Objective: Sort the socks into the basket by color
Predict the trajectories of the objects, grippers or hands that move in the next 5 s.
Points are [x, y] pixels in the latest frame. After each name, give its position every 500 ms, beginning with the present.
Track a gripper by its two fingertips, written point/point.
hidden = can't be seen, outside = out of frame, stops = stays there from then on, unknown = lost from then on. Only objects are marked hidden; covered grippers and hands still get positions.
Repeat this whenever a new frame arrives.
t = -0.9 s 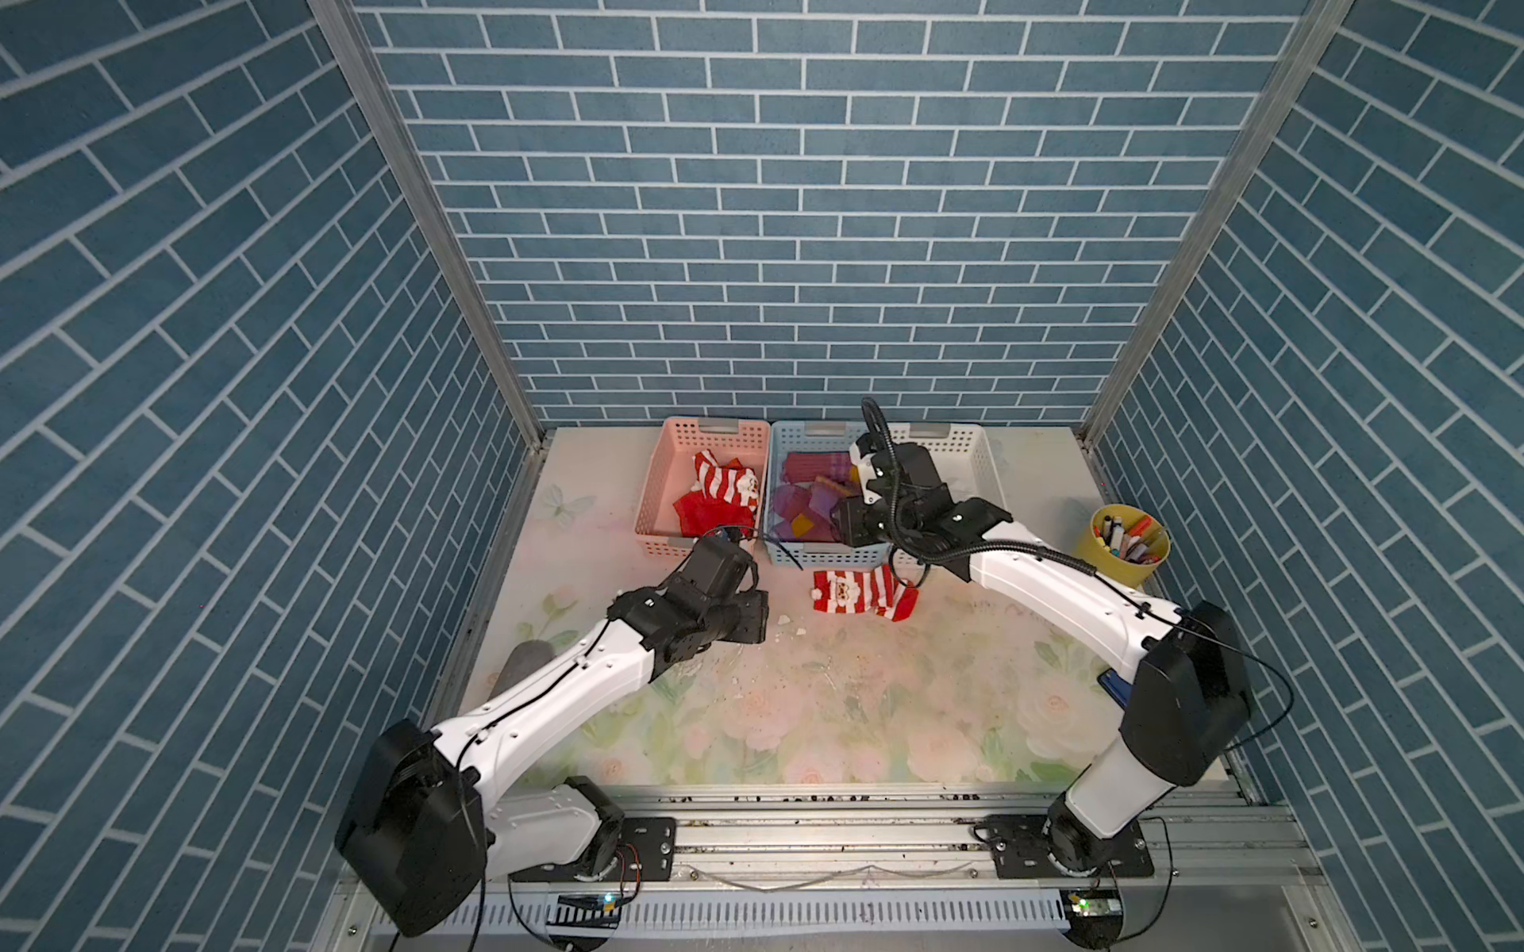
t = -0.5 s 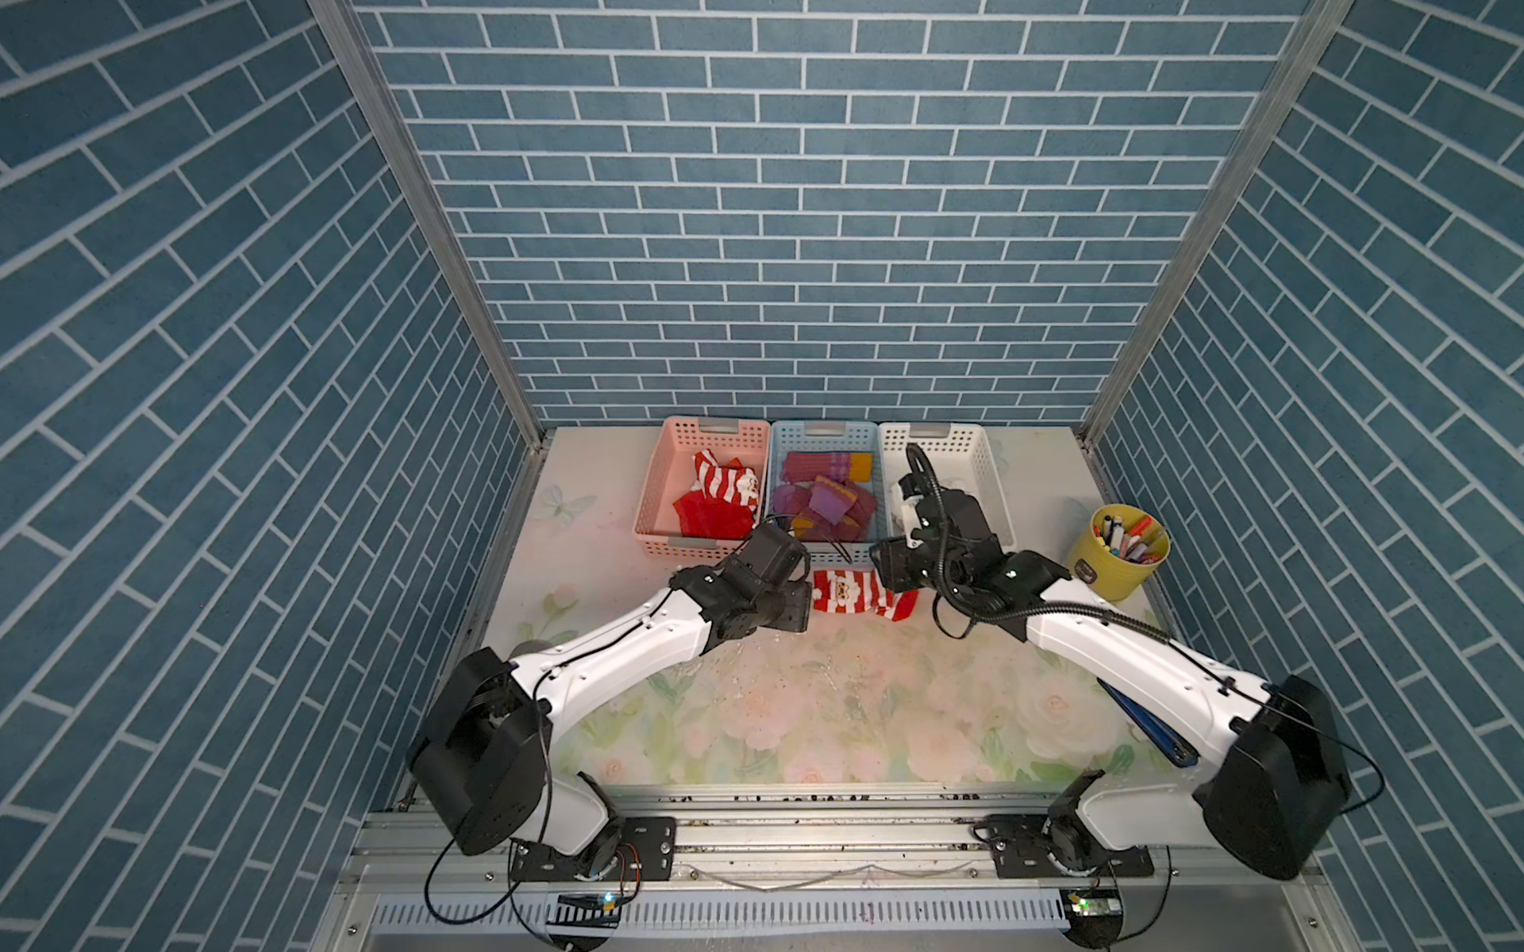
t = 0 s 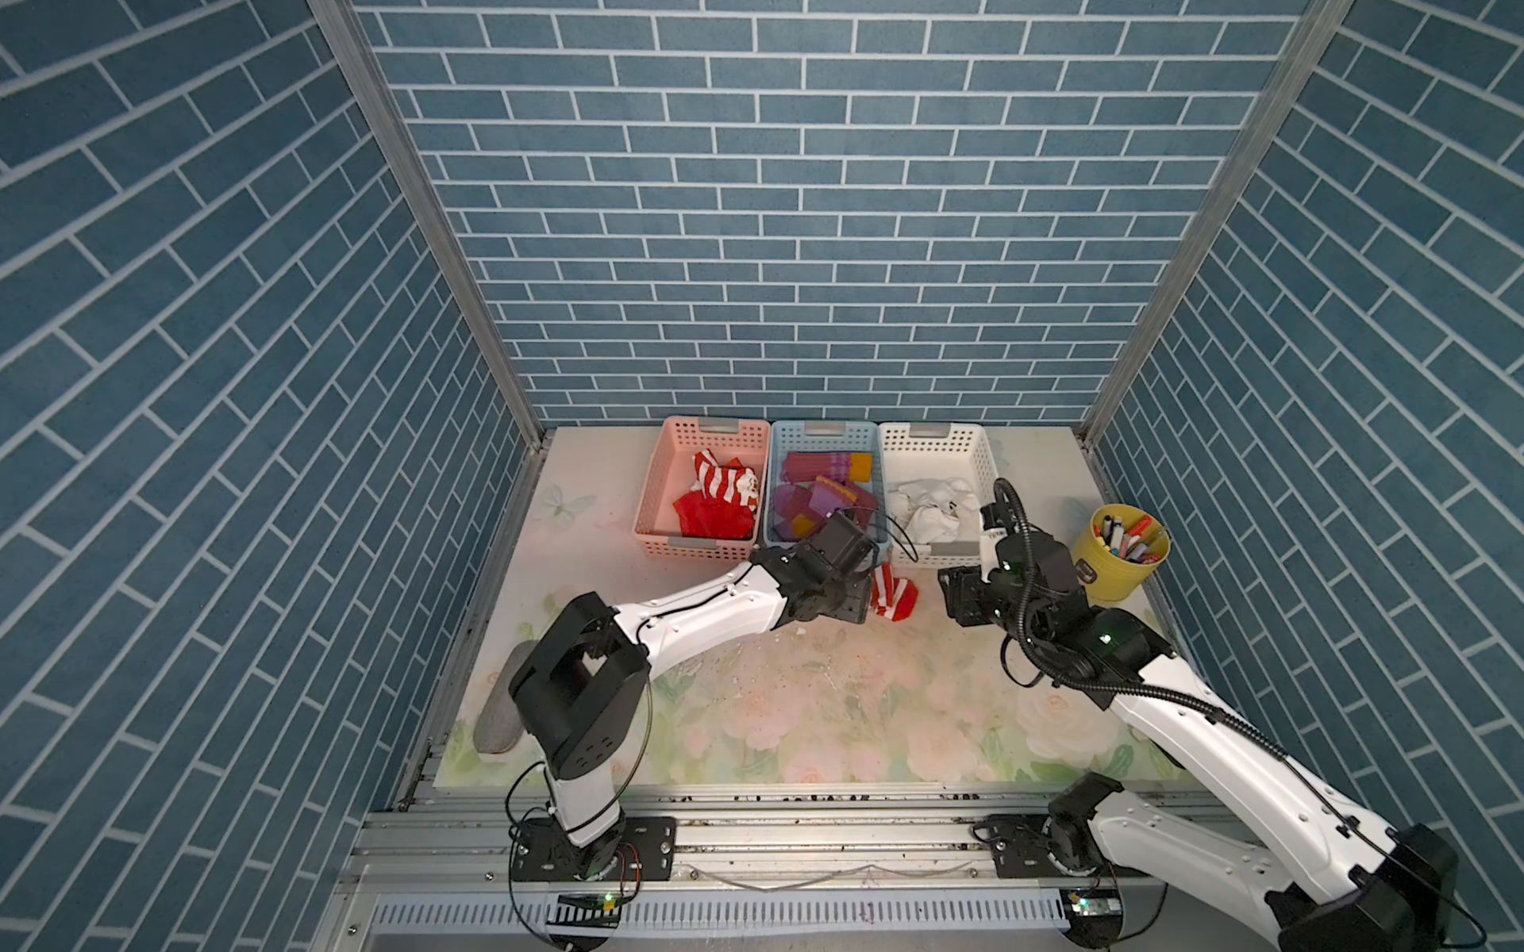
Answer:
red and white striped sock: [864, 593] [864, 593] [864, 593] [864, 593] [864, 593] hidden [862, 552] [815, 515] [757, 469] [721, 493] [719, 495]
left gripper: [869, 585]/[862, 619] [914, 600]/[900, 633] [916, 600]/[902, 631] [916, 601]/[902, 631] [907, 605]/[896, 633] [884, 595]/[875, 619] [864, 545]/[854, 559] [813, 500]/[812, 510] [755, 455]/[764, 464] [734, 452]/[729, 474] [736, 474]/[726, 495]
right gripper: [941, 576]/[950, 616] [969, 595]/[976, 635] [982, 600]/[987, 641] [989, 603]/[993, 643] [989, 605]/[993, 646] [973, 606]/[980, 649] [934, 601]/[953, 644] stops

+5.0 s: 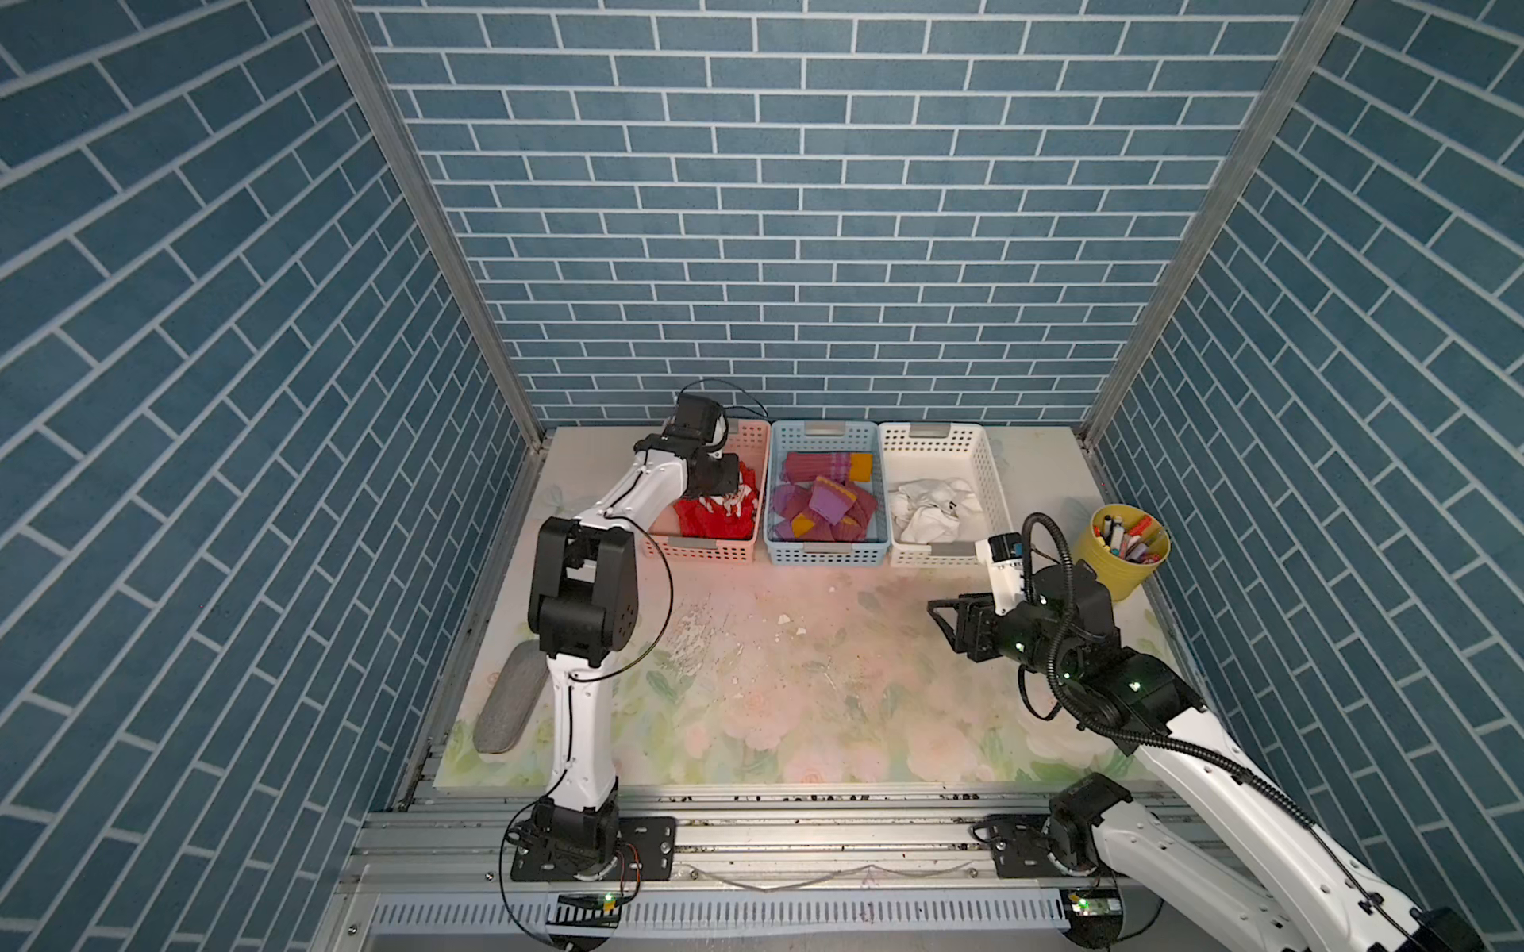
left gripper: [736, 474]/[726, 495] [728, 480]/[719, 501] [719, 471]/[713, 498] [697, 482]/[692, 515] [674, 493]/[671, 531] [675, 501]/[674, 541] [675, 509]/[675, 552] [650, 530]/[667, 564] [565, 572]/[659, 570] [579, 566]/[669, 566] [577, 565]/[666, 565]
right gripper: [929, 605]/[952, 647] [931, 607]/[955, 650] [931, 606]/[954, 649] [928, 602]/[952, 646] [926, 597]/[950, 643] [941, 571]/[954, 614] [962, 540]/[965, 581] [1003, 508]/[998, 551] [1008, 540]/[1002, 580] [1022, 576]/[1014, 614] [1003, 569]/[1003, 609]

